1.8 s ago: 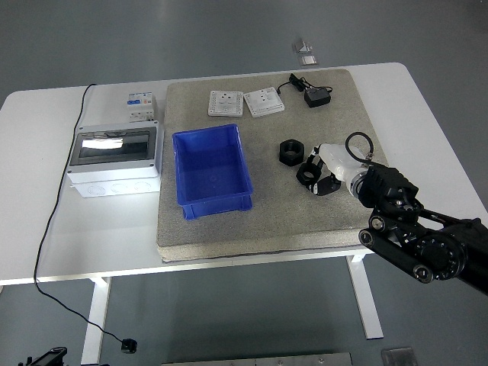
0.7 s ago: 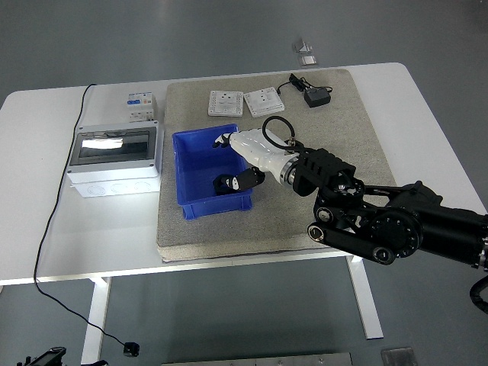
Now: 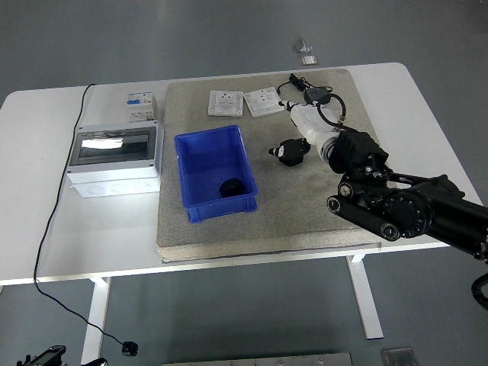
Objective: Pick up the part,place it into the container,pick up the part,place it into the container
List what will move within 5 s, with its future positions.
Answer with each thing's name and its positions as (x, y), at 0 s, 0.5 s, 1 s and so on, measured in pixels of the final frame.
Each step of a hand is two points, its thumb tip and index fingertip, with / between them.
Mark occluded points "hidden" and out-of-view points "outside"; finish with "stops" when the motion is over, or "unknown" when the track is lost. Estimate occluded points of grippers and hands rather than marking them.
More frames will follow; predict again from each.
black hex nut: (291, 153) (291, 153) (291, 153) (291, 153) (290, 155) (290, 155) (290, 155) (290, 155) (287, 159) (284, 163) (268, 124)
right robot hand: (269, 152)/(279, 104) (277, 175)/(288, 133) (293, 164)/(296, 140) (297, 165)/(297, 141) (316, 174)/(316, 155) (302, 162)/(306, 136) (281, 169)/(294, 120) (279, 172)/(288, 136) (281, 172)/(281, 149) (279, 175)/(278, 153) (265, 141)/(262, 111)

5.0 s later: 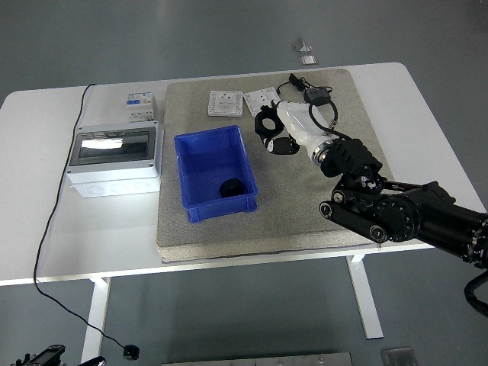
black hex nut: (268, 124) (199, 153) (211, 165) (222, 175) (226, 175) (229, 176) (229, 169) (220, 172) (216, 173) stops
right robot hand: (265, 141)/(262, 111) (199, 171)/(188, 136) (213, 183)/(201, 151) (224, 192)/(211, 162) (228, 193)/(215, 163) (230, 194)/(218, 164) (231, 185)/(215, 146) (268, 151)/(267, 111) (377, 148)/(372, 124) (441, 145)/(452, 118) (459, 140)/(475, 108)

